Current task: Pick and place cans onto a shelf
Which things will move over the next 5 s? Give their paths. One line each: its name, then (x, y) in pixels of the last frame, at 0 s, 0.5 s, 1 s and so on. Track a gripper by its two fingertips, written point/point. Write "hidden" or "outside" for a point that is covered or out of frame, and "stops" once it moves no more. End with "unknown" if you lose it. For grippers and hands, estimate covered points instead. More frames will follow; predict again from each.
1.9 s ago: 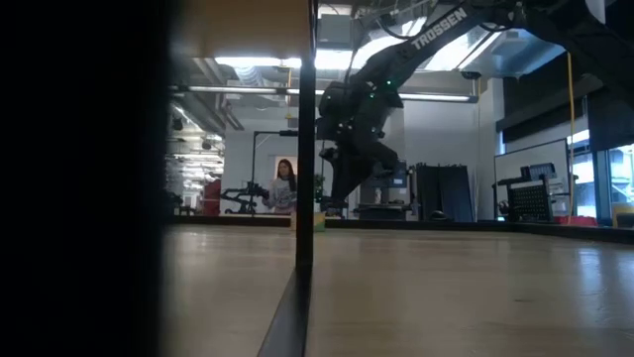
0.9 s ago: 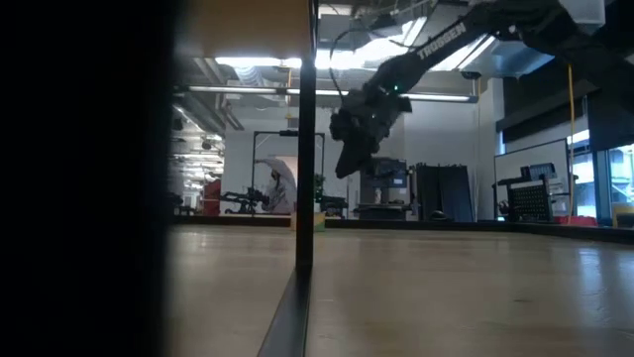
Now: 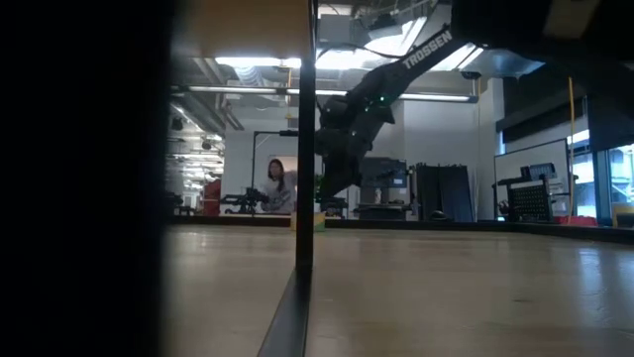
robot's right gripper: (322, 196)/(324, 198) (322, 207)/(324, 209) (321, 207)/(323, 209) (321, 208)/(323, 210) (318, 207)/(320, 209) (319, 208)/(322, 211) stops

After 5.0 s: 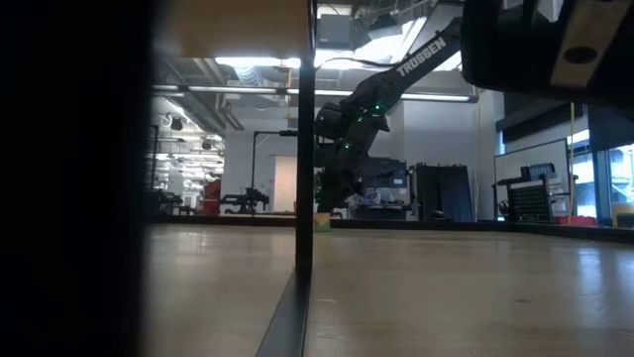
short yellow can: (313, 221) (324, 221) (330, 211) (328, 189) (323, 171) (319, 152) (340, 174) (356, 205) (357, 218) (353, 229) (353, 229)
robot's right gripper: (321, 211)/(324, 213) (325, 212)/(325, 212) (338, 203)/(338, 203) (338, 172)/(338, 172) (334, 142)/(334, 142) (321, 127)/(321, 127) (338, 157)/(338, 157) (352, 208)/(352, 208) (359, 217)/(357, 219) (365, 182)/(364, 186) (331, 79)/(330, 85)

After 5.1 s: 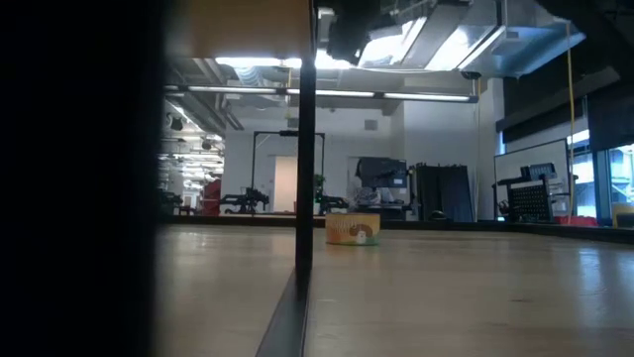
short yellow can: (353, 229) (353, 229) (353, 229) (353, 229) (353, 229) (353, 229) (353, 229) (353, 229) (353, 229) (350, 224) (345, 216)
robot's left gripper: outside outside (316, 48)/(318, 45) (315, 53)/(316, 49) (295, 58)/(295, 55) (298, 74)/(298, 74) (310, 115)/(311, 112) (346, 179)/(342, 180) (343, 208)/(339, 210) (339, 219)/(335, 220) (344, 222)/(343, 222)
robot's right gripper: (339, 59)/(338, 65) outside outside (474, 66)/(468, 71) (412, 125)/(405, 127) (414, 107)/(408, 109) (416, 65)/(411, 69) (431, 24)/(427, 29) (440, 11)/(436, 16) stops

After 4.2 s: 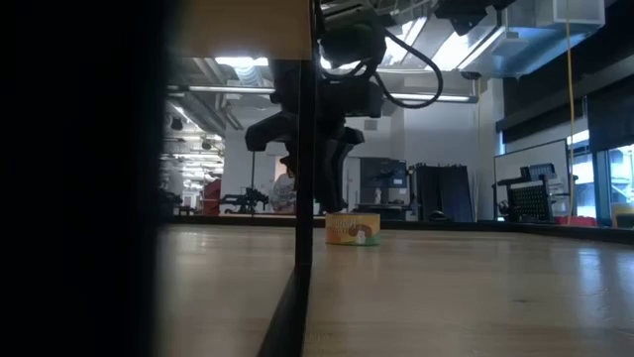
short yellow can: (353, 229) (348, 221) (344, 213) hidden hidden hidden hidden hidden hidden hidden hidden
robot's left gripper: (342, 209)/(339, 210) (344, 222)/(340, 223) (344, 213)/(344, 213) (342, 122)/(342, 122) (322, 12)/(322, 12) outside outside outside outside outside outside
robot's right gripper: (440, 11)/(436, 16) (440, 11)/(436, 16) (440, 12)/(435, 17) (439, 12)/(435, 17) (443, 17)/(438, 22) (445, 19)/(440, 24) (444, 18)/(439, 22) (443, 17)/(438, 21) (439, 11)/(434, 16) (437, 9)/(433, 14) outside

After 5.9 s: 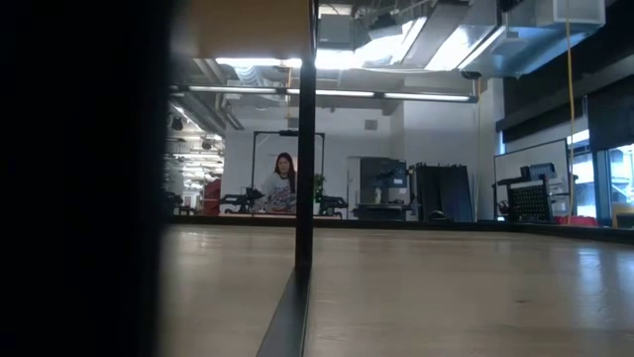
robot's left gripper: outside outside outside outside outside outside outside (88, 30)/(88, 30) (77, 32)/(77, 32) (83, 32)/(83, 32) (108, 44)/(108, 44)
robot's right gripper: outside outside (527, 11)/(527, 11) (512, 32)/(512, 32) (500, 53)/(500, 53) (499, 63)/(499, 63) (500, 68)/(499, 69) (500, 74)/(500, 74) (500, 85)/(499, 86) (495, 91)/(495, 91) (486, 105)/(486, 105)

